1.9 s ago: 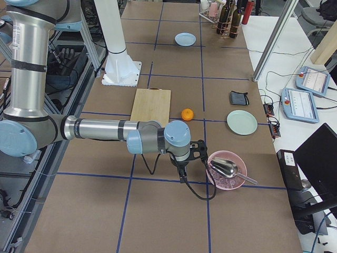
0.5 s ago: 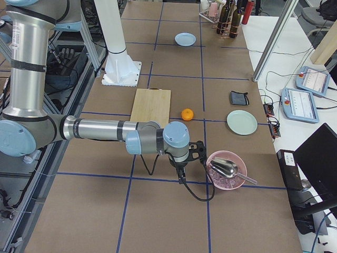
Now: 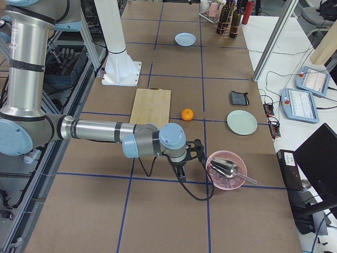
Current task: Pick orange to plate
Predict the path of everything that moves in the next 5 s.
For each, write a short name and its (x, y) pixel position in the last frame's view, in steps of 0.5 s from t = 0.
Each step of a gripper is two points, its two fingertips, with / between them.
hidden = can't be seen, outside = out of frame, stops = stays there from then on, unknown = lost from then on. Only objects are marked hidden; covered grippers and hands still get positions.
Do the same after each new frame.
light blue plate: (185, 39) (185, 39) (185, 39) (186, 39) (189, 40) (192, 42) (196, 51) (194, 64) (188, 74) stops
robot's left gripper: (194, 2)/(189, 5) (188, 16)/(187, 18) (184, 28)/(184, 31) (186, 34)/(186, 36) (187, 36)/(187, 36) (190, 36)/(190, 36) (198, 45)/(198, 45) (193, 62)/(193, 62) (187, 68)/(187, 69) (187, 66)/(187, 68) (195, 39)/(192, 44)

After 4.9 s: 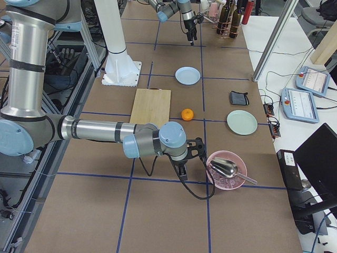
orange: (187, 114) (187, 114) (187, 114) (187, 114) (187, 114) (187, 114) (187, 114) (187, 114) (189, 103) (190, 90) (192, 76)
robot's left gripper: (194, 44)/(191, 49) (199, 14)/(195, 19) outside/(190, 0) outside stops
robot's right gripper: (180, 157)/(184, 176) (186, 151)/(190, 169) (199, 131)/(204, 148) (198, 111)/(204, 125) (191, 104)/(195, 115) (187, 105)/(191, 115) (185, 106)/(189, 116) (184, 109)/(188, 119) (183, 110)/(187, 119) (187, 100)/(190, 108) (190, 75)/(191, 83)

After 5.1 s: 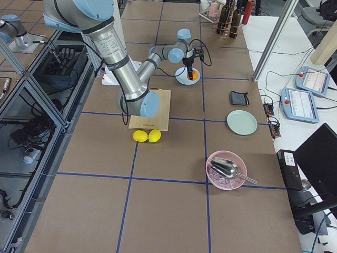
robot's right gripper: (190, 73)/(191, 80) (188, 69)/(188, 75) (187, 72)/(187, 78) (189, 67)/(189, 74) (205, 66)/(207, 75) (215, 97)/(224, 108) (204, 139)/(215, 153) (181, 169)/(188, 188) (181, 169)/(184, 188) stops

